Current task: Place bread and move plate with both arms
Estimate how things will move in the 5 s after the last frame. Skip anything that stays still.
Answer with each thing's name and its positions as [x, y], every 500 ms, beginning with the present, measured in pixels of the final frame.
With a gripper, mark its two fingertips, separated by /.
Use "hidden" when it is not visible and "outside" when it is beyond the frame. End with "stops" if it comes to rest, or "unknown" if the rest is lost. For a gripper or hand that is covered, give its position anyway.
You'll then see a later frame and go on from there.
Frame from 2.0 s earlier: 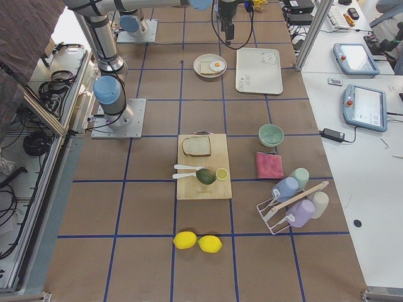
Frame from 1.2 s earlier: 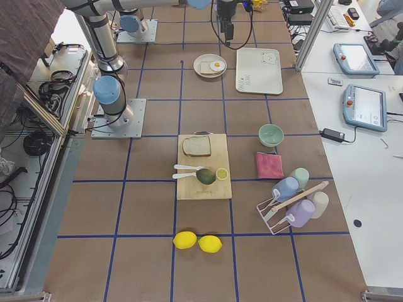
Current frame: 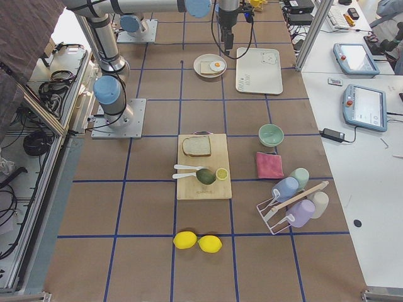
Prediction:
top bread slice: [196, 146] [196, 146] [196, 146] [196, 146] [196, 146] [196, 146] [196, 146] [196, 146] [197, 141] [203, 117] [208, 94]
robot's right gripper: [224, 42]/[227, 55] [224, 40]/[227, 52] [220, 60]/[222, 73] [212, 102]/[213, 114] [201, 126]/[202, 135] [197, 134]/[198, 140] [195, 137]/[196, 141] [194, 139]/[195, 140] [196, 137]/[196, 138] [200, 129]/[200, 129] [207, 99]/[207, 100]

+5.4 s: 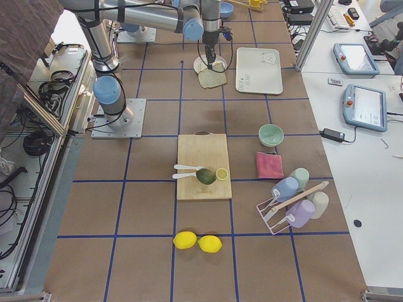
top bread slice: [212, 76] [210, 59] [210, 61] stops
robot's left gripper: outside outside outside outside outside outside outside outside/[216, 1] [210, 6]/[213, 13] [207, 20]/[210, 28] [205, 30]/[209, 38]
robot's right gripper: [210, 71]/[210, 71] [208, 52]/[208, 52] [209, 54]/[209, 54] [209, 56]/[209, 56] [210, 55]/[210, 55] [212, 52]/[212, 55] [221, 43]/[224, 53] [228, 33]/[232, 44] [228, 27]/[233, 40] [225, 27]/[230, 39] [220, 33]/[225, 45]

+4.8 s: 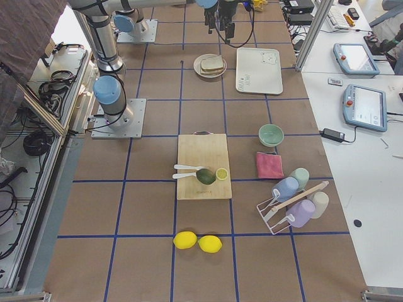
top bread slice: [212, 64] [212, 64] [212, 63] [213, 61] [214, 60] [215, 60] [219, 61] [225, 58] [231, 53] [240, 51] [251, 56]
round cream plate: [210, 65] [210, 65] [210, 65] [211, 64] [212, 64] [213, 64] [217, 64] [222, 60] [228, 54] [236, 52] [248, 57]
bottom bread slice: [210, 68] [210, 68] [211, 68] [212, 66] [213, 65] [215, 65] [218, 67] [223, 63] [230, 57] [238, 55] [250, 60]
robot's left gripper: [206, 26]/[209, 34] [207, 36]/[211, 43] [209, 46]/[211, 53] [210, 53]/[211, 58] [210, 56]/[211, 59] [211, 58]/[211, 59] [215, 54]/[215, 55] [217, 49]/[217, 49] [224, 43]/[224, 43] [237, 40]/[237, 41] [248, 47]/[248, 47]

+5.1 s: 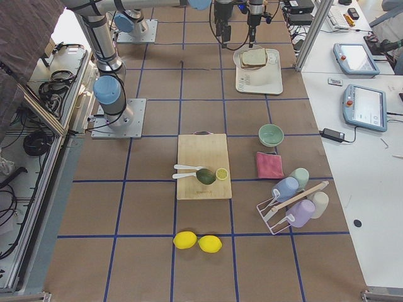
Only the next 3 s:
top bread slice: [253, 57] [259, 63] [260, 65] stops
round cream plate: [250, 57] [256, 63] [257, 66] stops
bottom bread slice: [252, 61] [258, 66] [258, 68] stops
robot's left gripper: [250, 48]/[250, 48] [256, 54]/[256, 55] [257, 54]/[257, 56] [257, 35]/[257, 40] [242, 10]/[243, 17] outside/[229, 6] outside/[214, 3]

